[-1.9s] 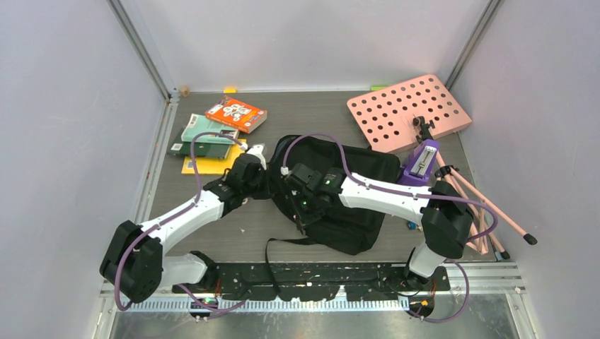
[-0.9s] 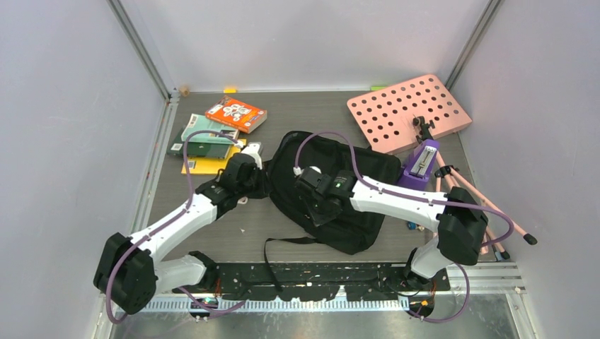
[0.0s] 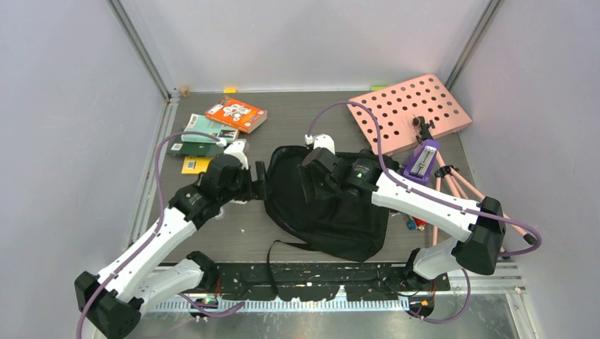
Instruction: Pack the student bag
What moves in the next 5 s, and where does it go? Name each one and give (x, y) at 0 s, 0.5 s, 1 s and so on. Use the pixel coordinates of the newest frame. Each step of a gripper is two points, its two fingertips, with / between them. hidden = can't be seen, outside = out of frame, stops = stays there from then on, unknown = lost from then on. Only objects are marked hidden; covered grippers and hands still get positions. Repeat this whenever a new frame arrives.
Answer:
robot's left gripper: (248, 186)/(272, 187) (258, 185)/(267, 185) (261, 190)/(261, 190) (260, 191)/(261, 191) (257, 191)/(258, 191) (251, 190)/(252, 190) (254, 193)/(255, 193) (259, 191)/(259, 191) (264, 191)/(265, 191) (264, 191)/(265, 191) (259, 190)/(265, 190)
robot's right gripper: (308, 191)/(329, 185) (300, 190)/(319, 185) (276, 207)/(291, 202) (270, 213)/(283, 207) (277, 208)/(277, 208) (345, 189)/(345, 189) (353, 207)/(364, 209) (335, 191)/(362, 190) (279, 197)/(301, 191) (265, 200)/(280, 194) (278, 200)/(278, 200)

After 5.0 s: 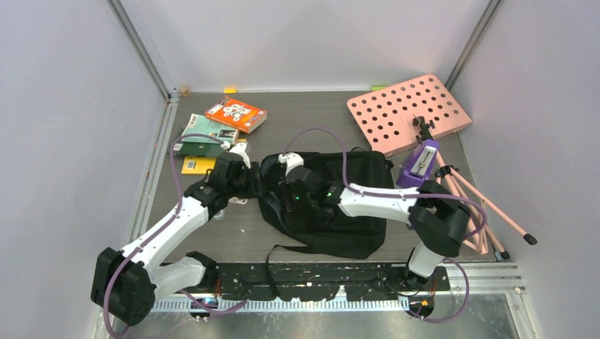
robot's left gripper: (256, 188)/(267, 187) (262, 173)/(279, 169) (271, 181)/(286, 175) (288, 172)/(289, 172) (291, 171)/(291, 171) (269, 172)/(288, 168) (261, 182)/(277, 181) (265, 185)/(266, 185) (270, 185)/(270, 185) (272, 185)/(273, 185) (267, 184)/(267, 184)
robot's right gripper: (282, 200)/(282, 200) (296, 201)/(296, 201) (303, 200)/(303, 200) (298, 204)/(319, 192) (291, 197)/(310, 188) (323, 190)/(324, 190) (360, 199)/(360, 199) (374, 204)/(389, 211) (370, 188)/(397, 193) (335, 183)/(360, 176) (372, 184)/(373, 184)

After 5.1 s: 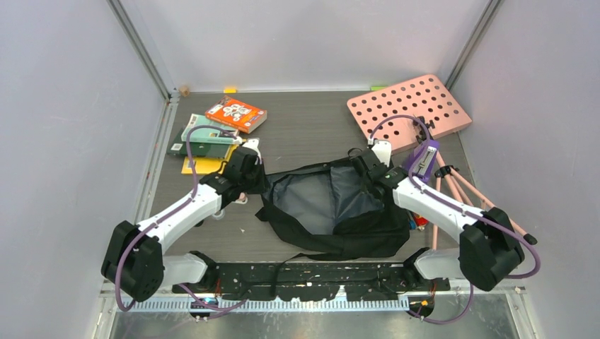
orange book: (236, 114) (236, 114) (236, 114) (236, 114) (236, 114) (236, 113) (236, 112) (236, 112) (237, 111) (245, 104) (270, 92)
robot's left gripper: (267, 184)/(268, 184) (254, 183)/(273, 182) (245, 160)/(272, 158) (233, 141)/(251, 128) (242, 139)/(254, 123) (248, 140)/(256, 126) (249, 133)/(257, 119) (247, 129)/(254, 117) (248, 126)/(251, 122) (248, 120)/(251, 117) (257, 124)/(261, 124)
robot's right gripper: (373, 185)/(374, 185) (363, 181)/(387, 184) (363, 174)/(389, 176) (356, 172)/(381, 173) (353, 173)/(378, 173) (351, 174)/(375, 173) (348, 175)/(372, 175) (347, 176)/(370, 175) (346, 176)/(369, 175) (349, 174)/(372, 173) (333, 155)/(356, 153)

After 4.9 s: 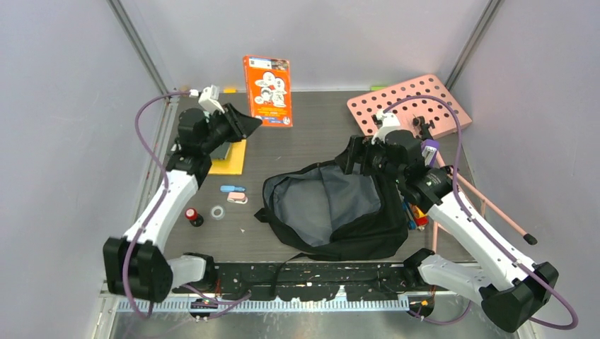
orange book: (268, 91) (283, 103) (285, 100) (288, 102) (291, 118) (287, 143) (274, 154) (262, 161) (255, 167) (252, 170) (257, 171)
robot's left gripper: (256, 121)/(260, 120) (258, 137)/(261, 138) (260, 135)/(261, 137) (262, 135)/(263, 138) (262, 132)/(271, 139) (287, 139)/(291, 145) (290, 148)/(291, 150) (262, 155)/(266, 154) (250, 162)/(255, 160) stops
robot's right gripper: (337, 159)/(360, 156) (302, 132)/(315, 132) (291, 120)/(298, 120) (289, 120)/(290, 119) (296, 135)/(297, 134) (293, 162)/(295, 159) (295, 166)/(303, 160) (328, 172)/(348, 171) (321, 196)/(336, 193) (327, 200)/(340, 196) (337, 197)/(338, 197)

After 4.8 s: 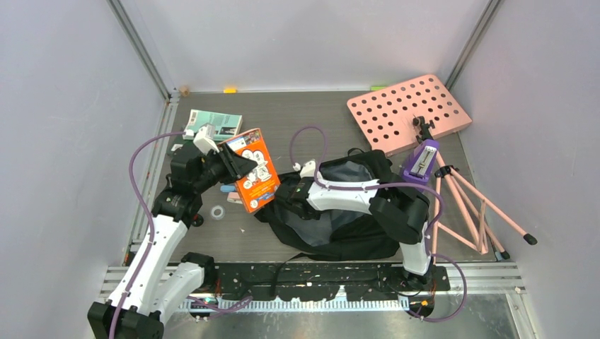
black backpack: (335, 208) (335, 206) (333, 206) (331, 206) (332, 205) (341, 203) (343, 202) (343, 202) (344, 202) stops
orange book: (252, 170) (263, 172) (289, 185) (313, 197) (327, 201) (338, 197) (335, 197) (331, 202) (336, 200) (346, 197) (346, 196)
robot's left gripper: (251, 164)/(255, 162) (261, 167)/(265, 165) (305, 182)/(309, 181) (312, 193)/(316, 192) (328, 195)/(332, 194) (342, 193)/(345, 192) (329, 197)/(347, 192) (309, 212)/(332, 209) (309, 221)/(327, 220) (330, 215)/(340, 215) (331, 210)/(343, 211)
robot's right gripper: (332, 200)/(342, 196) (336, 189)/(336, 189) (336, 187)/(336, 187) (337, 183)/(337, 183) (337, 183)/(337, 183) (338, 182)/(338, 182) (341, 183)/(341, 183) stops

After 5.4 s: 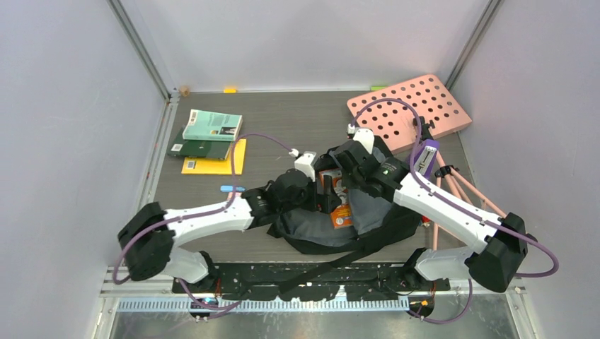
dark green book: (201, 146) (201, 146) (201, 146) (201, 146) (201, 146) (201, 145) (198, 144) (196, 146) (209, 148) (249, 153) (253, 162)
yellow book: (215, 156) (215, 156) (215, 156) (215, 156) (215, 156) (215, 156) (210, 160) (203, 165) stops
robot's left gripper: (319, 196)/(341, 201) (269, 176)/(296, 182) (229, 166)/(252, 157) (208, 166)/(220, 148) (209, 166)/(216, 152) (210, 159)/(215, 148) (208, 153)/(209, 151) (196, 169)/(198, 167) (210, 152)/(212, 152) (241, 165)/(244, 165) (246, 168)/(252, 168)

